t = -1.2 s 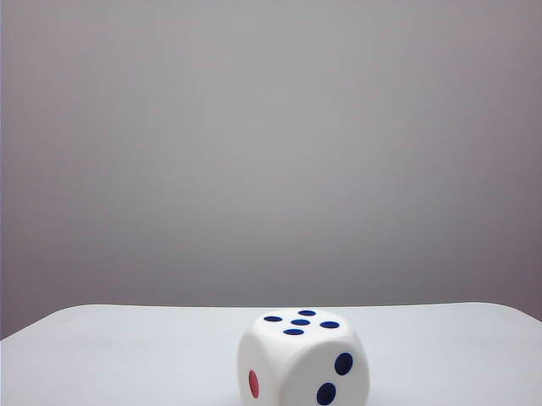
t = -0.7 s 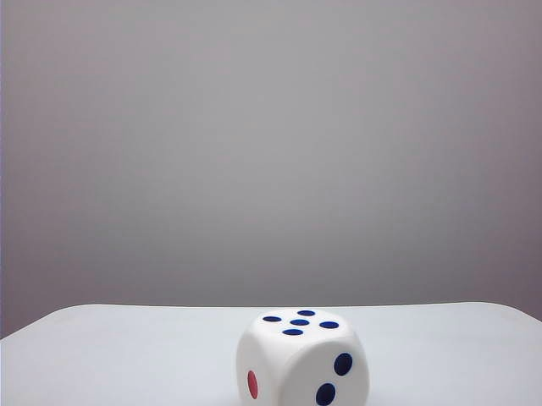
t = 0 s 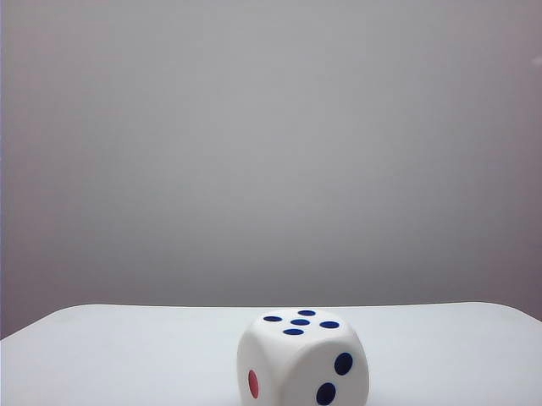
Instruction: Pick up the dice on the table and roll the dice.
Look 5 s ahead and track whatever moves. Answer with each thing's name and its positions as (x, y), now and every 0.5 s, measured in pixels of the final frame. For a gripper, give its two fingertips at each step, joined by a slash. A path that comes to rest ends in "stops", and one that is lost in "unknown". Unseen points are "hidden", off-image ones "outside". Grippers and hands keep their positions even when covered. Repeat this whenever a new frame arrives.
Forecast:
large white dice: (302, 372) (302, 372) (302, 372) (303, 372) (303, 355) (305, 272) (296, 251) (289, 286) (298, 297) (285, 304) (285, 304)
robot's left gripper: outside (36, 103)/(36, 103) (50, 134)/(50, 134) (47, 137)/(47, 137) (49, 136)/(49, 136) (81, 100)/(81, 100) (90, 85)/(90, 85) (90, 85)/(90, 85) (89, 86)/(89, 86) (85, 90)/(85, 90) (45, 112)/(45, 112)
robot's right gripper: outside (396, 240)/(406, 246) (310, 292)/(346, 323) (312, 302)/(346, 326) (314, 338)/(319, 342) (316, 243)/(321, 246) (277, 27)/(313, 67) (300, 2)/(335, 38) (322, 23)/(357, 53) (338, 30)/(357, 48) (432, 68)/(435, 69)

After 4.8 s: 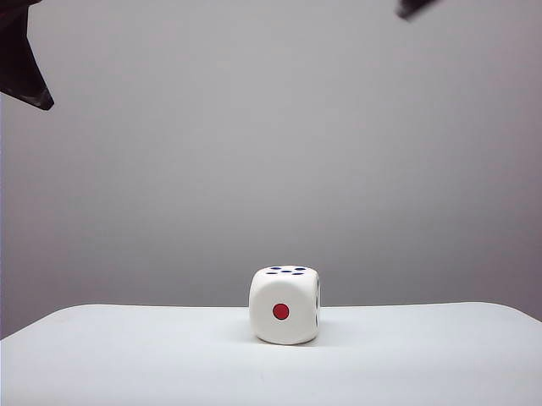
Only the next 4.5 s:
robot's left gripper: (48, 107)/(48, 107) (45, 112)/(45, 112) (22, 48)/(22, 48) outside outside outside outside outside outside outside
robot's right gripper: (404, 23)/(408, 25) (437, 83)/(439, 83) (469, 6)/(472, 6) outside outside outside outside outside outside outside

